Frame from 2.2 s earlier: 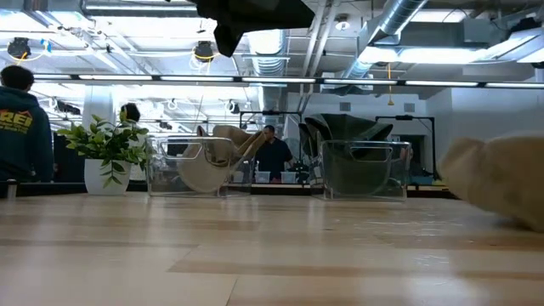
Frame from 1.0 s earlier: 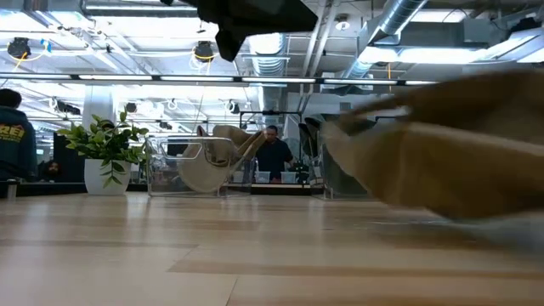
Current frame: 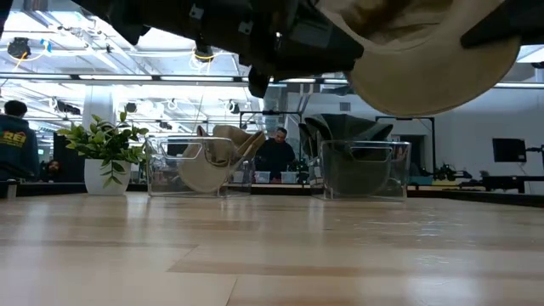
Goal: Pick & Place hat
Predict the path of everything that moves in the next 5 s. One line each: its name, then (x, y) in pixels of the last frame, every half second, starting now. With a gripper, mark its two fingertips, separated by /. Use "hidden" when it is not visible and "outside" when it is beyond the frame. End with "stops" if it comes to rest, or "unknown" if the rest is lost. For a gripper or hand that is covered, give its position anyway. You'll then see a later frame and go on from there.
tan baseball cap: (429, 30) (422, 25) (415, 23) (410, 24) (400, 20) (393, 16) (388, 14) (364, 43) (344, 66) (340, 70) (338, 74)
robot's left gripper: (354, 63)/(360, 54) (326, 57)/(337, 42) (329, 49)/(340, 33) (337, 49)/(348, 28) (338, 50)/(348, 30) (321, 75)/(330, 61) (334, 56)/(345, 39) (320, 77)/(321, 77) (275, 109)/(276, 109) stops
robot's right gripper: (465, 45)/(465, 46) (470, 44)/(470, 44) (447, 46)/(447, 46) (442, 57)/(442, 57) (435, 38)/(436, 38) (445, 21)/(445, 21) (421, 18)/(421, 19) (424, 49)/(426, 52) (432, 49)/(433, 50) outside (331, 45)/(331, 45)

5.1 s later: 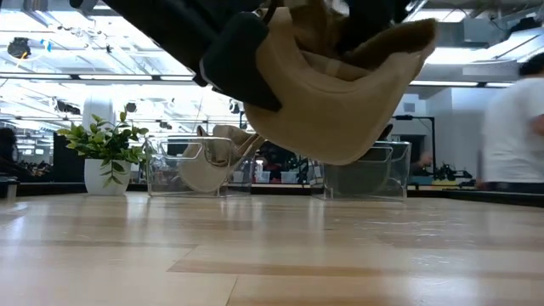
tan baseball cap: (337, 75) (338, 71) (343, 68) (341, 70) (343, 72) (341, 74) (341, 73) (342, 74) (348, 57) (354, 34) (357, 13)
robot's left gripper: (277, 106)/(278, 106) (280, 107)/(281, 107) (282, 106)/(283, 106) (287, 102)/(287, 102) (287, 104)/(287, 104) (286, 103)/(286, 103) (286, 102)/(286, 102) (287, 102)/(288, 102) (287, 102)/(288, 102) (294, 73)/(295, 73) (295, 43)/(296, 42)
robot's right gripper: (335, 54)/(335, 54) (350, 27)/(350, 27) (348, 7)/(348, 7) (320, 61)/(320, 61) (324, 31)/(324, 31) outside (353, 7)/(353, 7) (354, 25)/(354, 25) (339, 43)/(339, 43) (356, 60)/(356, 60) (357, 41)/(357, 41)

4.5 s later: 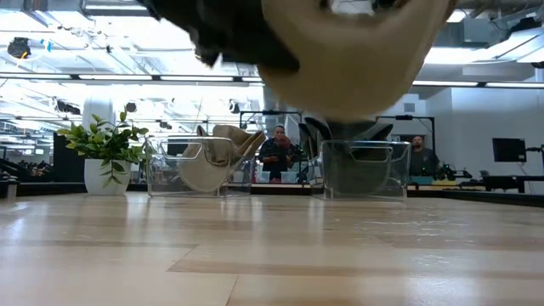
tan baseball cap: (354, 34) (357, 13) (357, 40) (357, 36) (358, 30) (360, 27) (361, 26) (357, 40) (353, 53) (355, 55) (358, 55)
robot's left gripper: (294, 73)/(295, 73) (295, 43)/(296, 42) (294, 74)/(294, 73) (296, 64)/(297, 64) (303, 50)/(304, 49) (302, 53)/(302, 53) (301, 55)/(302, 54) (298, 63)/(298, 62) (268, 79)/(266, 78) (263, 77)/(261, 76) (272, 84)/(271, 84)
robot's right gripper: (356, 60)/(356, 60) (357, 41)/(357, 41) (352, 3)/(352, 3) (343, 20)/(343, 20) (327, 53)/(327, 53) (343, 16)/(343, 16) outside outside outside outside (411, 17)/(414, 40)

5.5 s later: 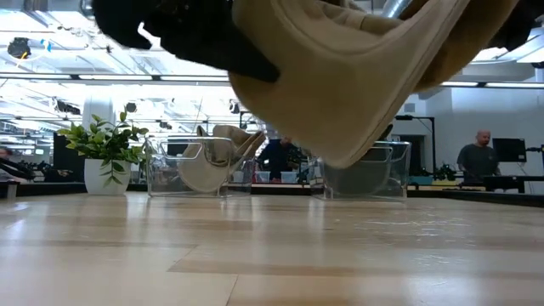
tan baseball cap: (361, 55) (361, 45) (360, 44) (351, 64) (338, 97) (331, 113) (329, 114) (338, 97) (351, 78) (347, 80) (345, 60)
robot's left gripper: (275, 78)/(275, 78) (283, 66)/(283, 66) (283, 65)/(283, 65) (287, 71)/(286, 68) (281, 100)/(283, 92) (273, 113)/(274, 104) (270, 90)/(272, 79) (272, 89)/(273, 89) (286, 60)/(287, 60) (286, 53)/(286, 52) (287, 17)/(287, 16)
robot's right gripper: (403, 43)/(412, 59) (386, 55)/(393, 62) (387, 40)/(387, 41) (385, 39)/(385, 39) (386, 39)/(386, 39) (388, 39)/(388, 39) (395, 51)/(395, 51) (390, 8)/(390, 8) (367, 36)/(367, 36) (350, 68)/(353, 70) (354, 80)/(354, 80)

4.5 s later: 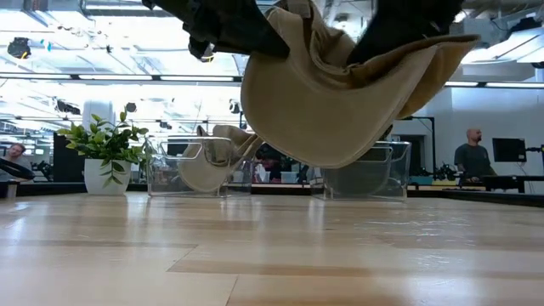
tan baseball cap: (347, 80) (345, 60) (348, 51) (351, 47) (353, 48) (350, 53) (348, 59) (348, 64) (348, 68) (341, 78) (331, 88)
robot's left gripper: (286, 53)/(286, 52) (287, 17)/(287, 16) (286, 26)/(286, 26) (281, 33)/(282, 32) (280, 35)/(281, 34) (279, 36)/(279, 36) (276, 41)/(277, 41) (276, 43)/(277, 43) (276, 36)/(276, 36) (277, 36)/(278, 36) (262, 34)/(262, 34)
robot's right gripper: (350, 68)/(353, 70) (354, 80)/(354, 80) (349, 5)/(351, 6) outside outside outside/(397, 1) outside outside (348, 53)/(348, 53) (355, 49)/(355, 49) (381, 3)/(381, 3)

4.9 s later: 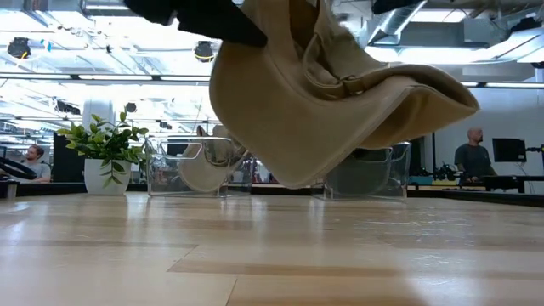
tan baseball cap: (332, 90) (330, 81) (328, 72) (327, 65) (328, 64) (329, 59) (330, 57) (336, 62) (357, 98) (289, 72) (255, 80)
robot's left gripper: (266, 42)/(266, 42) outside outside (268, 18)/(268, 18) (263, 24)/(264, 24) (259, 14)/(260, 14) (259, 10)/(260, 9) (260, 8)/(261, 8) (260, 15)/(266, 11) outside outside
robot's right gripper: (373, 15)/(373, 15) outside (337, 87)/(337, 87) (360, 31)/(360, 31) outside (368, 17)/(374, 25) (356, 31)/(362, 39) (353, 36)/(353, 36) (352, 2)/(352, 2) outside (252, 15)/(252, 15)

